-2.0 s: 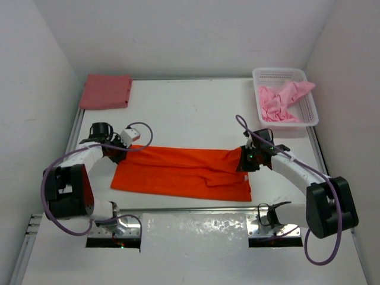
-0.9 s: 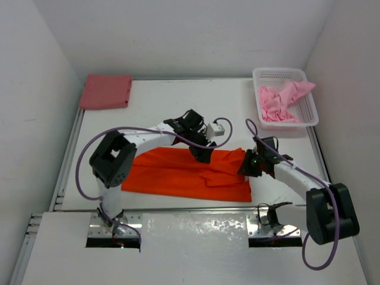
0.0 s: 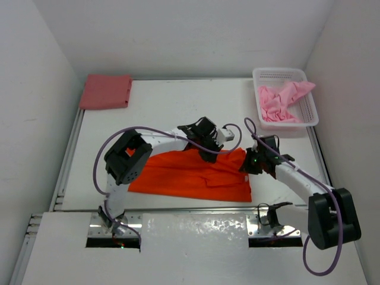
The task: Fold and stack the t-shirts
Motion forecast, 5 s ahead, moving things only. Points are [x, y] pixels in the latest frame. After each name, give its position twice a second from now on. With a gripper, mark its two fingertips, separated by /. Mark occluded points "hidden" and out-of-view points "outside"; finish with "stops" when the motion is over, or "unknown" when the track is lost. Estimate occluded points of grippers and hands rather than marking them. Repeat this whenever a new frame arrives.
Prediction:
orange t-shirt: [183, 173] [183, 173] [183, 173] [183, 173] [183, 173] [183, 173] [183, 173] [182, 173] [181, 163] [180, 150] [179, 138]
robot's left gripper: [215, 162]/[216, 162] [211, 156]/[212, 157] [206, 155]/[211, 161] [204, 151]/[211, 159] [194, 138]/[204, 148] [130, 140]/[143, 145] [111, 139]/[127, 143] [121, 148]/[127, 150] [117, 155]/[123, 157] [117, 162]/[130, 168] [118, 161]/[132, 168]
robot's right gripper: [240, 170]/[240, 170] [238, 155]/[238, 155] [234, 152]/[242, 153] [235, 147]/[244, 148] [234, 159]/[238, 160] [238, 162]/[238, 162] [237, 160]/[257, 164] [241, 190]/[250, 193] [239, 171]/[240, 171] [222, 110]/[224, 110] [217, 91]/[230, 95]

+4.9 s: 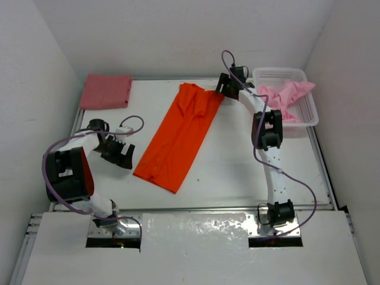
orange t-shirt: [179, 138] [179, 138] [179, 138] [181, 138] [188, 139] [192, 143] [194, 146] [194, 145] [195, 140] [195, 126] [196, 125]
robot's left gripper: [118, 161]/[132, 168] [116, 155]/[132, 161] [114, 145]/[131, 150] [112, 143]/[130, 148] [145, 145]/[156, 157] [163, 160]/[157, 179] [168, 188]/[157, 196] [172, 196]/[171, 197] [183, 166]/[182, 167] [181, 135]/[181, 137] [178, 129]/[178, 131]
robot's right gripper: [217, 92]/[228, 95] [219, 104]/[233, 107] [182, 190]/[193, 190] [176, 186]/[177, 186] [202, 186]/[203, 186] [208, 193]/[218, 195] [209, 197]/[217, 198] [211, 201]/[211, 201] [219, 177]/[220, 177] [218, 137]/[218, 137] [218, 130]/[218, 130]

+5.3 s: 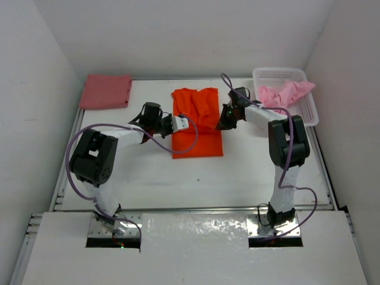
orange t-shirt: [197, 123] [197, 123] [197, 123] [197, 123] [197, 125] [199, 134] [202, 148] [203, 153] [202, 148] [200, 143] [199, 140]
robot's left gripper: [178, 127]/[178, 129] [169, 105]/[174, 117] [176, 160]/[167, 176] [182, 148]/[175, 164] [181, 154]/[180, 156] [179, 165]/[178, 167] [180, 173]/[179, 174] [180, 145]/[180, 146] [179, 136]/[179, 137] [177, 129]/[178, 130] [178, 113]/[182, 120]
robot's right gripper: [217, 128]/[218, 128] [228, 113]/[230, 113] [221, 148]/[230, 149] [216, 154]/[224, 156] [217, 152]/[217, 152] [222, 176]/[222, 176] [227, 180]/[228, 180] [227, 153]/[228, 154] [223, 139]/[223, 139] [220, 130]/[223, 131] [227, 120]/[234, 122]

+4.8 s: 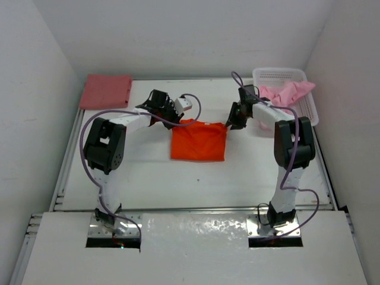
orange t-shirt: [199, 141] [198, 139] [198, 139] [198, 139] [201, 138] [205, 135] [209, 133] [210, 126] [210, 125] [210, 125] [207, 125]
robot's left gripper: [177, 122]/[179, 124] [176, 98]/[184, 106] [171, 105]/[180, 112] [175, 118]/[180, 121] [183, 118]/[184, 118] [196, 108]/[196, 109] [197, 108]/[198, 109] [191, 105]/[195, 107] [178, 90]/[191, 93] [180, 119]/[194, 121] [190, 122]/[201, 121]
robot's right gripper: [226, 126]/[230, 128] [226, 121]/[234, 121] [214, 127]/[224, 125] [215, 129]/[219, 128] [218, 129]/[219, 129] [225, 124]/[225, 124] [235, 129]/[235, 129] [233, 116]/[240, 117] [234, 107]/[244, 107] [227, 129]/[237, 131] [225, 128]/[233, 130]

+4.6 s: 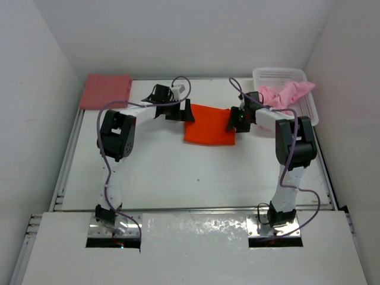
orange t-shirt: [210, 125] [206, 125] [202, 125] [176, 105] [147, 84] [126, 74] [111, 76] [106, 84] [104, 84] stops
robot's left gripper: [181, 120]/[195, 121] [193, 122]/[202, 122] [191, 125]/[192, 125] [163, 96]/[165, 97] [136, 73]/[138, 74] [121, 65]/[123, 66] [93, 63]/[95, 64] [94, 84]/[96, 84] [67, 79]/[87, 79] [70, 76]/[84, 79] [123, 94]/[134, 106]
robot's right gripper: [227, 130]/[236, 131] [224, 128]/[233, 130] [224, 129]/[237, 131] [231, 121]/[247, 123] [232, 125]/[249, 127] [233, 129]/[251, 130] [231, 129]/[249, 130] [223, 131]/[241, 130] [222, 130]/[240, 129] [222, 133]/[239, 132] [221, 137]/[239, 136]

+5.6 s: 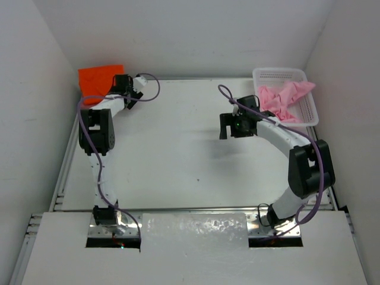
robot's left gripper: [118, 92]/[128, 102] [120, 87]/[126, 91] [123, 91]/[124, 92] [118, 93]/[121, 97] [112, 82]/[127, 94] [70, 99]/[82, 98] [77, 96]/[84, 95] [81, 101]/[86, 99] [84, 103]/[87, 103] [82, 104]/[83, 104] [79, 100]/[80, 100]
robot's right gripper: [221, 137]/[238, 136] [220, 136]/[238, 135] [220, 136]/[238, 134] [220, 136]/[237, 134] [219, 134]/[236, 132] [218, 126]/[236, 125] [182, 95]/[194, 96] [187, 104]/[199, 106] [188, 103]/[200, 105] [190, 103]/[203, 105] [191, 105]/[204, 106]

